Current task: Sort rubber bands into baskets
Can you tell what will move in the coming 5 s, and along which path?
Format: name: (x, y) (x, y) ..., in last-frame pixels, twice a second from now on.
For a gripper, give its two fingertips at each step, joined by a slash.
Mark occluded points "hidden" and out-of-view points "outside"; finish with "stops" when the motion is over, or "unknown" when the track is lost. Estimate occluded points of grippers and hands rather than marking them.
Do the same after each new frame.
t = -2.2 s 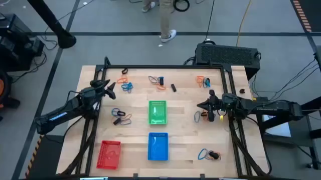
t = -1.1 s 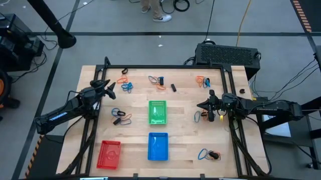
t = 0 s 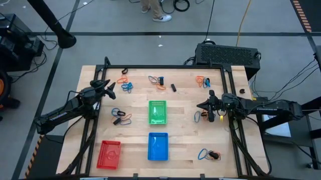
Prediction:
robot's left gripper: (111, 80)/(116, 83) (111, 80)/(116, 83) (112, 81)/(117, 83) (117, 85)/(120, 86) (120, 88)/(122, 89) (121, 86)/(125, 90) (122, 96)/(122, 103) (124, 107)/(123, 113) (123, 108)/(122, 114) (122, 109)/(121, 115) (123, 111)/(123, 111)
robot's right gripper: (197, 106)/(197, 106) (197, 106)/(197, 106) (196, 99)/(196, 99) (197, 94)/(197, 94) (196, 92)/(196, 91) (181, 87)/(182, 84) (159, 97)/(160, 93) (155, 105)/(155, 102) (161, 105)/(162, 101) (167, 103)/(167, 99) (168, 99)/(168, 96)

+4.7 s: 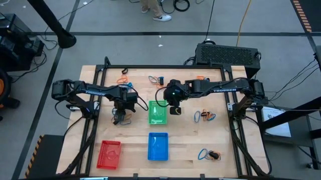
black rubber band: (121, 114) (124, 111) (148, 107) (157, 109) (158, 112) stops
robot's left gripper: (123, 110)/(122, 113) (125, 109)/(125, 109) (152, 104)/(152, 105) (156, 108)/(156, 108) (156, 108)/(157, 109) (148, 103)/(149, 106) (127, 98)/(129, 101) (142, 89)/(144, 92) (138, 86)/(140, 91) (140, 87)/(143, 91) (147, 90)/(148, 94)
robot's right gripper: (167, 102)/(167, 98) (170, 99)/(171, 96) (181, 96)/(181, 95) (176, 92)/(176, 92) (173, 90)/(173, 90) (175, 91)/(175, 91) (174, 91)/(174, 91) (174, 89)/(174, 89) (173, 86)/(176, 84) (172, 91)/(177, 87) (173, 92)/(173, 92)

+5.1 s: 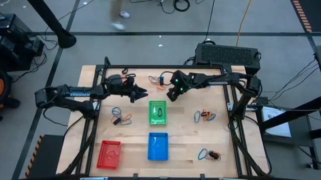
black rubber band: hidden (162, 93) (164, 100) (164, 100) (160, 103) (158, 105) hidden hidden hidden hidden hidden
robot's left gripper: (147, 91)/(148, 95) (157, 92)/(158, 93) (163, 96)/(163, 99) (163, 98)/(163, 98) (162, 98)/(162, 98) (156, 105)/(156, 105) (159, 107)/(159, 107) (158, 108)/(158, 108) (158, 108)/(158, 108) (158, 107)/(158, 108) (157, 106)/(159, 111)
robot's right gripper: (171, 94)/(171, 94) (162, 97)/(162, 97) (162, 100)/(162, 100) (162, 101)/(162, 100) (169, 107)/(170, 105) (193, 106)/(196, 103) (201, 124)/(203, 120) (214, 147)/(217, 144) (215, 157)/(218, 153) (215, 157)/(218, 153) (218, 157)/(219, 156)

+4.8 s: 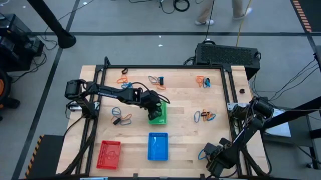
black rubber band: hidden hidden (192, 134) (187, 130) (182, 129) (182, 130) (182, 128) (180, 127) (173, 127) (167, 118) hidden
robot's left gripper: (157, 106)/(158, 109) (162, 108)/(163, 115) (179, 119)/(176, 124) (182, 127)/(178, 131) (182, 125)/(178, 129) (182, 126)/(179, 131) (183, 123)/(181, 128) (182, 125)/(182, 125) (172, 123)/(172, 123) (165, 112)/(165, 112) (160, 104)/(160, 105)
robot's right gripper: (216, 157)/(218, 154) (216, 156)/(216, 156) (198, 140)/(198, 140) (184, 128)/(184, 128) (183, 131)/(183, 131) (182, 130)/(182, 130) (181, 127)/(181, 127) (181, 127)/(181, 126) (186, 124)/(188, 121) (186, 124)/(188, 121) (185, 119)/(187, 116)

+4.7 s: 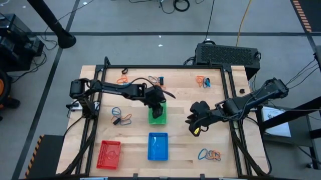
black rubber band: (125, 71) (125, 71) (125, 71) (125, 71) (125, 71) (125, 71) (125, 71) (125, 71) hidden hidden (163, 111)
robot's left gripper: (162, 109)/(162, 109) (160, 102)/(160, 104) (159, 107)/(162, 111) (143, 86)/(147, 89) (122, 70)/(126, 71) (126, 72)/(130, 74) (125, 73)/(128, 74) (133, 71)/(133, 71) (151, 82)/(151, 82) (161, 107)/(161, 107) (162, 110)/(163, 112)
robot's right gripper: (186, 121)/(187, 118) (186, 119)/(188, 116) (191, 120)/(192, 116) (189, 115)/(191, 112) (187, 103)/(190, 100) (188, 99)/(190, 97) (189, 101)/(191, 98) (193, 100)/(194, 97) (198, 99)/(199, 96) (196, 101)/(196, 98) (194, 98)/(195, 95)

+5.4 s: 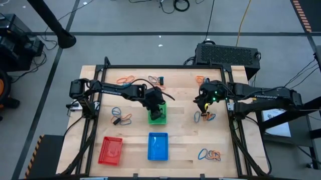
robot's left gripper: (159, 110)/(161, 114) (160, 98)/(161, 101) (163, 80)/(165, 82) (162, 78)/(165, 80) (160, 81)/(163, 82) (162, 81)/(164, 82) (165, 79)/(168, 81) (164, 80)/(169, 83) stops
robot's right gripper: (193, 102)/(195, 99) (193, 104)/(194, 102) (198, 97)/(201, 95) (202, 93)/(205, 92) (201, 95)/(204, 94) (201, 97)/(203, 96) stops

